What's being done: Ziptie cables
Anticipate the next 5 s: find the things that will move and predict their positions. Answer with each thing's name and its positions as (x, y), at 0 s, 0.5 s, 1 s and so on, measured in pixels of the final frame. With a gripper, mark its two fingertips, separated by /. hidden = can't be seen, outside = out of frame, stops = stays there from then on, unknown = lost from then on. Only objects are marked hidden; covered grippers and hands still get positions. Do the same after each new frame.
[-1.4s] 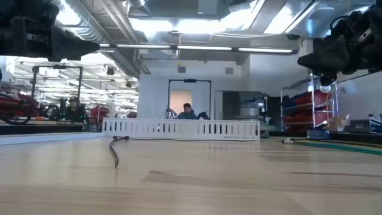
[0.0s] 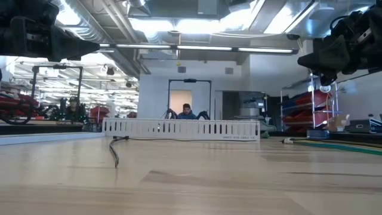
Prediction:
large black zip tie: (113, 149) (113, 149) (113, 149) (113, 149) (113, 149) (113, 149) (113, 149) (113, 149) hidden hidden (185, 142)
robot's left gripper: (99, 49)/(99, 49) (99, 49)/(99, 49) (99, 49)/(99, 49) (99, 49)/(99, 49) (99, 49)/(99, 49) (102, 46)/(102, 46) (107, 59)/(107, 59) stops
robot's right gripper: (299, 61)/(299, 61) (299, 61)/(299, 61) (299, 61)/(299, 61) (298, 58)/(298, 58) (296, 39)/(296, 40) (264, 35)/(264, 35) (193, 47)/(193, 48) (137, 92)/(144, 97) (110, 119)/(124, 121) (117, 142)/(125, 142) (129, 142)/(129, 142)

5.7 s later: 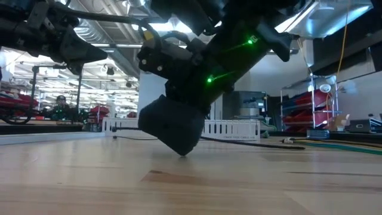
large black zip tie: (208, 139) (213, 145) (214, 146) (214, 146) (214, 146) (214, 146) (214, 146) (214, 146) (214, 146) (214, 146) (220, 147)
bundle of multicolored cables: (340, 146) (340, 146) (340, 146) (340, 146) (340, 146) (340, 146) (337, 143) (324, 130) (286, 126) (269, 149) (271, 152)
robot's left gripper: (107, 58)/(107, 58) (107, 58)/(107, 58) (111, 68)/(111, 68) (114, 111)/(114, 111) (119, 126)/(119, 126) (121, 123)/(121, 123) (122, 121)/(122, 121) (119, 115)/(119, 115) (117, 112)/(117, 112) stops
robot's right gripper: (156, 140)/(156, 140) (141, 150)/(147, 143) (176, 111)/(178, 110) (225, 106)/(224, 109) (310, 128)/(312, 127) (317, 150)/(326, 150) (316, 151)/(316, 151) (284, 103)/(284, 103) (209, 85)/(209, 85) (180, 103)/(180, 103) (184, 122)/(186, 123)

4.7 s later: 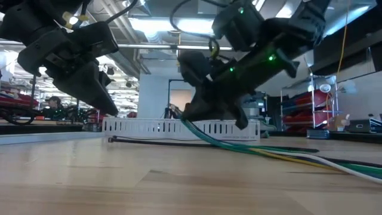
large black zip tie: (214, 146) (222, 147) (221, 147) (221, 147) (221, 147) (219, 146) (216, 144) (212, 141) (211, 142) (208, 142) (199, 139)
thin black zip tie: (184, 140) (184, 140) (180, 140) (178, 140) (178, 140) (179, 140) (179, 140) (176, 140) (176, 140) (175, 140) (172, 140)
robot's left gripper: (115, 113)/(115, 113) (115, 113)/(115, 113) (116, 113)/(115, 113) (137, 113)/(130, 119) (145, 131)/(135, 141) (141, 138)/(140, 139) (144, 123)/(144, 123) (145, 116)/(146, 116) (148, 114)/(148, 113) (148, 114)/(148, 113) (142, 102)/(141, 95)
robot's right gripper: (182, 120)/(182, 120) (181, 121)/(189, 125) (188, 93)/(195, 98) (209, 110)/(213, 110) (208, 109)/(213, 109) (209, 109)/(214, 109) (211, 104)/(214, 103) (212, 107)/(210, 104) (192, 132)/(192, 125) (185, 139)/(185, 138) (186, 144)/(186, 144)

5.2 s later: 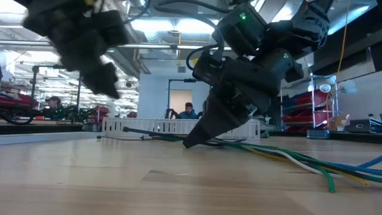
large black zip tie: (195, 138) (197, 136) (198, 134) (199, 132) (197, 131) (197, 131) (197, 131) (198, 132) (202, 135) (208, 139) (210, 141)
thin black zip tie: (171, 140) (168, 140) (166, 140) (163, 140) (161, 140) (161, 140) (161, 140) (160, 140) (161, 140) (163, 140) (164, 140)
robot's left gripper: (113, 100)/(108, 93) (112, 131)/(112, 128) (140, 125)/(143, 121) (141, 119)/(145, 113) (151, 110)/(153, 108) (141, 115)/(146, 107) (147, 107)/(153, 99) (154, 100)/(157, 96) (161, 95)/(161, 95) (156, 108)/(156, 108) (156, 108)/(156, 108)
robot's right gripper: (186, 144)/(186, 144) (176, 131)/(176, 131) (173, 125)/(173, 125) (172, 120)/(172, 120) (172, 119)/(172, 119) (172, 118)/(172, 118) (172, 118)/(172, 118) (172, 118)/(172, 118) (172, 118)/(172, 119) (177, 105)/(177, 106) (266, 144)/(259, 142)

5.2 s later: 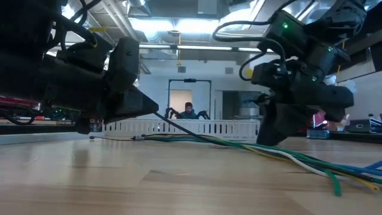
large black zip tie: (210, 141) (218, 130) (237, 136) (255, 147) (263, 152) (270, 153) (277, 153) (281, 153) (281, 153) (283, 152) (289, 152)
bundle of multicolored cables: (260, 149) (260, 136) (274, 133) (281, 143) (282, 151) stops
robot's left gripper: (156, 109)/(156, 109) (160, 93)/(160, 93) (158, 122)/(158, 122) (180, 123)/(180, 123) (178, 125)/(178, 125) (185, 125)/(185, 125) (197, 125)/(197, 125) (198, 125)/(198, 125) (204, 110)/(204, 110) (204, 106)/(204, 106) (206, 117)/(206, 117)
robot's right gripper: (265, 148)/(260, 146) (284, 150)/(284, 150) (358, 150)/(358, 150) (339, 148)/(338, 149) (344, 115)/(331, 122) outside/(380, 148) outside outside outside outside outside/(370, 164)

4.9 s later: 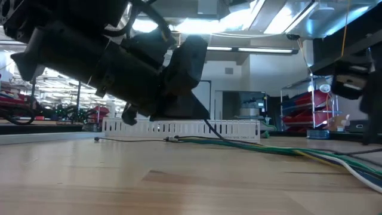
large black zip tie: (289, 152) (285, 152) (286, 153) (286, 153) (285, 153) (282, 152) (280, 152) (277, 142) (274, 133) (273, 138) (272, 140)
bundle of multicolored cables: (282, 150) (282, 150) (282, 150) (282, 150) (281, 151) (281, 151) (281, 152) (284, 145) (285, 138) (280, 140) (277, 141)
robot's left gripper: (206, 115)/(206, 115) (208, 121)/(208, 121) (211, 117)/(211, 117) (211, 116)/(211, 116) (211, 116)/(211, 116) (211, 116)/(211, 116) (234, 96)/(234, 96) (256, 82)/(256, 82) (267, 79)/(267, 79) (267, 82)/(267, 82) (265, 85)/(265, 85)
robot's right gripper: outside/(372, 162) (366, 168)/(352, 161) outside/(367, 160) outside/(364, 174) (352, 180)/(331, 167) (341, 172)/(336, 169) (331, 158)/(331, 158) (341, 124)/(341, 124) (304, 96)/(304, 96) (288, 95)/(288, 95) (284, 96)/(284, 96)

